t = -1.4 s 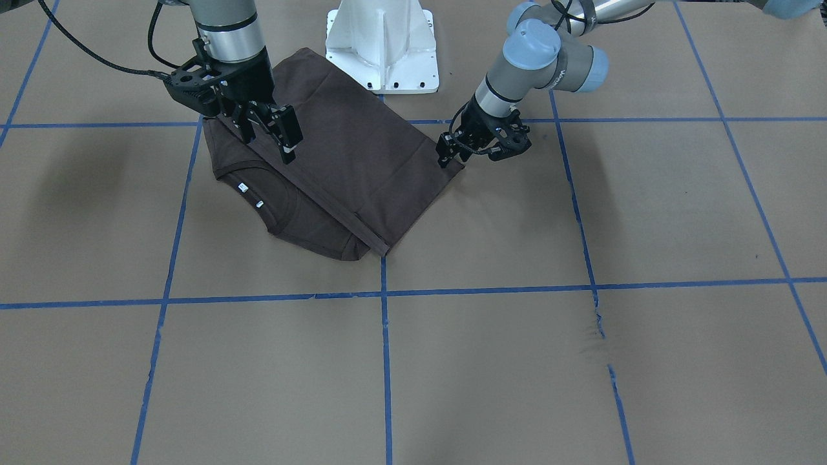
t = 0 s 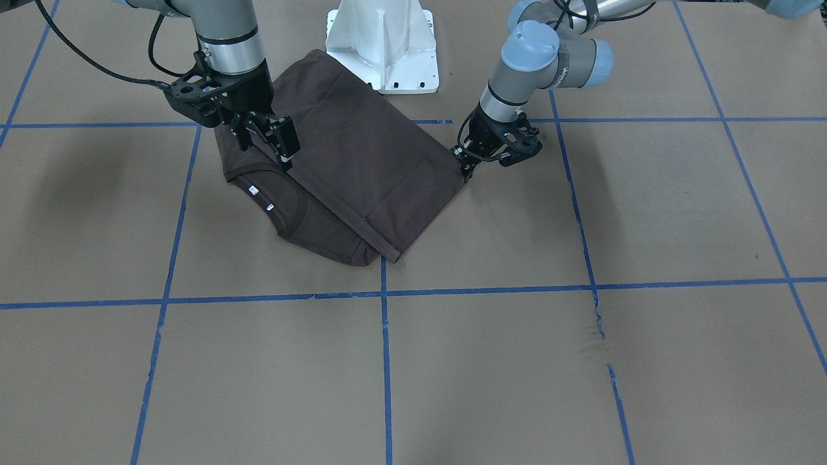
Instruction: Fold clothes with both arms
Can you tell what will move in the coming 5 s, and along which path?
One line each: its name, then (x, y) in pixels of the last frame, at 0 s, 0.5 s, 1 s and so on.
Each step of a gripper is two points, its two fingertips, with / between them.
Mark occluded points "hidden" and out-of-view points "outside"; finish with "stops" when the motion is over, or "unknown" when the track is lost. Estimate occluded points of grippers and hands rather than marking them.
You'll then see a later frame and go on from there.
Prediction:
dark brown T-shirt: (340, 163) (358, 198) (376, 233) (392, 264) stops
robot's left gripper: (464, 174)/(463, 174) (489, 246)/(488, 246) (482, 345)/(481, 345) (475, 349)/(457, 354) (525, 351)/(496, 361) (539, 343)/(511, 352) (541, 342)/(512, 352) (539, 341)/(511, 351) (535, 338)/(506, 347) (531, 332)/(501, 340) (528, 328)/(498, 336)
robot's right gripper: (286, 171)/(249, 152) (292, 174)/(255, 156) (309, 178)/(273, 163) (328, 175)/(290, 163) (358, 174)/(317, 166) (362, 159)/(318, 157) (370, 157)/(328, 158) (365, 159)/(325, 161) (343, 155)/(303, 157) (295, 154)/(252, 158) (308, 165)/(262, 165)

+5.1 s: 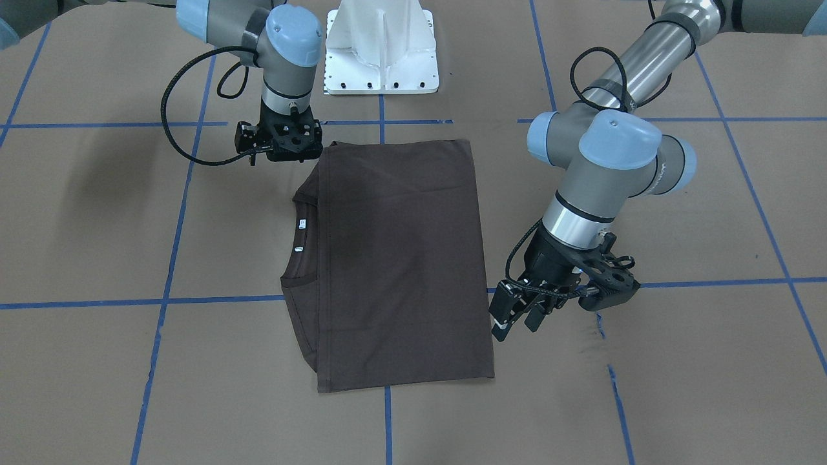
robot's left gripper: (527, 327)/(497, 336) (526, 326)/(496, 334) (527, 323)/(498, 331) (528, 321)/(499, 329) (528, 321)/(498, 330) (527, 319)/(498, 328) (527, 314)/(497, 323) (526, 314)/(496, 323) (503, 267)/(476, 274) (462, 179)/(439, 184) (466, 134)/(445, 143)
robot's right gripper: (322, 170)/(277, 165) (353, 177)/(321, 163) (349, 170)/(324, 156) (350, 166)/(326, 153) (346, 167)/(324, 153) (344, 166)/(324, 154) (332, 160)/(331, 159) (334, 157)/(333, 156) (333, 147)/(332, 147) (328, 144)/(327, 143) (329, 142)/(328, 142)

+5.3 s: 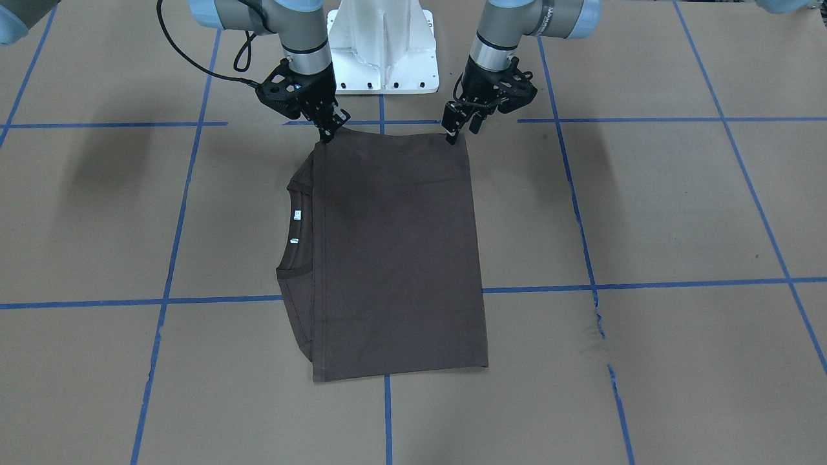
dark brown T-shirt: (388, 254) (388, 254) (388, 254) (387, 253) (383, 243) (377, 232) (372, 220) (367, 212) (365, 232) (364, 252) (363, 261)
robot's left gripper: (471, 134)/(450, 144) (469, 134)/(448, 144) (467, 137)/(450, 145) (460, 142)/(457, 143) (453, 135)/(453, 135) (445, 102)/(445, 102) (445, 95)/(445, 95) (445, 139)/(444, 139) (454, 191)/(453, 191) (476, 283)/(468, 285) (523, 312)/(486, 320)
robot's right gripper: (328, 142)/(327, 142) (328, 142)/(327, 142) (328, 142)/(327, 142) (328, 142)/(328, 142) (327, 141)/(326, 141) (316, 104)/(316, 103) (303, 103)/(302, 103) (303, 144)/(302, 144) (309, 195)/(308, 195) (321, 302)/(319, 300) (272, 389)/(238, 363)

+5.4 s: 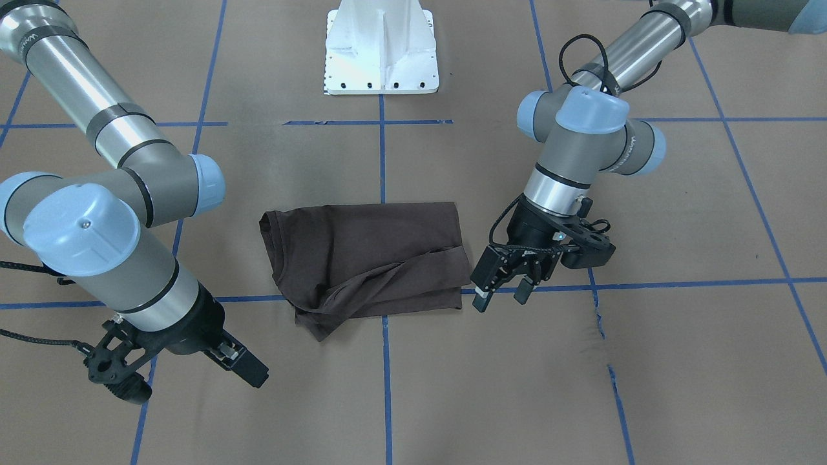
dark brown T-shirt: (363, 261) (363, 261) (363, 261) (363, 262) (362, 264) (364, 270) (368, 278) stops
robot's left gripper: (502, 293)/(467, 299) (451, 250)/(446, 251) (437, 227)/(436, 227) (443, 241)/(443, 241) (438, 274)/(437, 274) (472, 367)/(471, 367) (504, 400)/(504, 400) (578, 354)/(577, 354) (735, 325)/(734, 325) outside outside
robot's right gripper: (265, 378)/(225, 350) (273, 368)/(232, 342) (275, 364)/(235, 339) (276, 358)/(235, 334) (267, 356)/(227, 331) (259, 352)/(221, 328) (264, 348)/(226, 324) (183, 355)/(143, 334) (33, 354)/outside outside outside

